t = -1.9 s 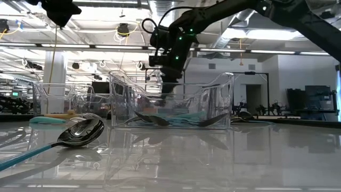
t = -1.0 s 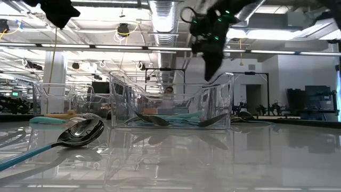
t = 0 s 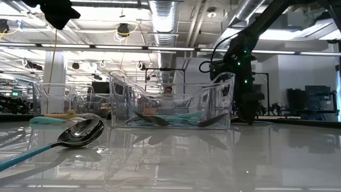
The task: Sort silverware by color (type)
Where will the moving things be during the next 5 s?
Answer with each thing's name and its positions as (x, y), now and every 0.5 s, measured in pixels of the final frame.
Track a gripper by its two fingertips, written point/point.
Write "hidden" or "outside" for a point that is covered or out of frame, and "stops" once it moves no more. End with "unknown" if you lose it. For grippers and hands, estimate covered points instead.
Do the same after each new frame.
teal-handled spoon: (249, 121) (255, 121) (228, 85) (201, 50) (180, 45) (168, 85) (168, 86) (162, 108) (159, 121) stops
robot's left gripper: (80, 17)/(73, 9) (80, 18)/(74, 10) (80, 18)/(74, 9) (79, 19)/(74, 10) (76, 18)/(70, 8) (75, 18)/(68, 8) (74, 19)/(68, 9) (74, 19)/(68, 9) (68, 24)/(60, 13) (72, 93)/(64, 93) (77, 117)/(72, 118)
robot's right gripper: (251, 124)/(246, 122) (249, 123)/(248, 123) (249, 97)/(249, 97) (212, 43)/(212, 43) (162, 37)/(163, 37) (161, 84)/(161, 84) (162, 87)/(163, 87) (162, 86)/(163, 87) (166, 47)/(167, 51) outside outside

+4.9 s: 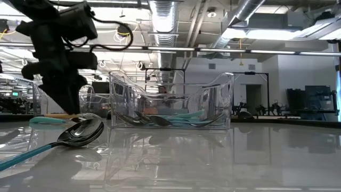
mint-handled spoon: (64, 121) (61, 121) (57, 115) (84, 77) (127, 59) (159, 81) (167, 102) (169, 116) stops
robot's left gripper: (79, 113)/(74, 114) (70, 129)/(64, 130) (74, 119)/(74, 119) (83, 84)/(83, 84) (143, 55)/(143, 55) (171, 79)/(171, 79) (174, 89)/(174, 89) (163, 72)/(164, 70) (125, 36)/(121, 31) (82, 29)/(74, 20) (76, 24)/(69, 14)
robot's right gripper: outside outside outside (251, 8)/(248, 12) (242, 29)/(241, 32) (239, 27)/(238, 31) (240, 28)/(238, 31) (235, 23)/(234, 27) (187, 13)/(183, 19) outside (60, 91)/(44, 87)

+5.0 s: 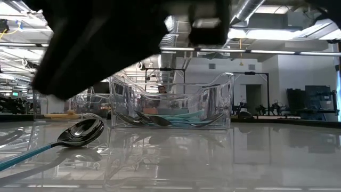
blue-handled spoon: (52, 145) (52, 145) (52, 145) (79, 108) (112, 62) (146, 16) (155, 59) (159, 98) (160, 119) stops
robot's left gripper: (76, 24)/(69, 14) (78, 26)/(72, 16) (78, 26)/(72, 16) (79, 26)/(73, 17) (79, 26)/(73, 16) (79, 26)/(73, 16) (66, 32)/(58, 21) (62, 36)/(52, 26) (63, 36)/(53, 26) (57, 42)/(49, 31) outside
robot's right gripper: (60, 91)/(44, 87) (52, 124)/(31, 114) (57, 138)/(35, 128) (69, 157)/(48, 148) (98, 140)/(97, 139) (136, 3)/(135, 4) (157, 59)/(157, 60) (168, 92)/(168, 92) (179, 90)/(178, 91) (177, 34)/(176, 37) outside

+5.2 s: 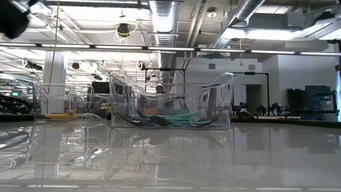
gray fork: (9, 137) (9, 137) (9, 137) (9, 137) (15, 132) (39, 101) (64, 71) (80, 75) (78, 100) (75, 115) (75, 115)
robot's left gripper: outside outside outside outside outside outside (64, 49)/(65, 49) (82, 73)/(83, 73) (79, 89)/(82, 90) (84, 79)/(91, 80) (113, 21)/(112, 13)
robot's right gripper: outside outside outside outside outside outside outside outside outside (250, 18)/(246, 22) (248, 21)/(245, 25)

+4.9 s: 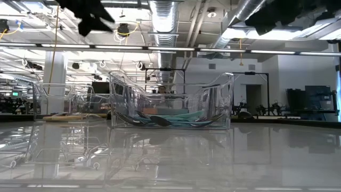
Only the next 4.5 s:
robot's left gripper: (113, 35)/(115, 28) (100, 14)/(94, 4) (99, 34)/(92, 25) (98, 38)/(90, 29) (96, 53)/(93, 46) (91, 49)/(86, 42) (90, 47)/(83, 40) stops
robot's right gripper: (249, 19)/(245, 23) (246, 39)/(245, 43) (250, 62)/(250, 62) (258, 69)/(258, 69) (264, 59)/(263, 59) stops

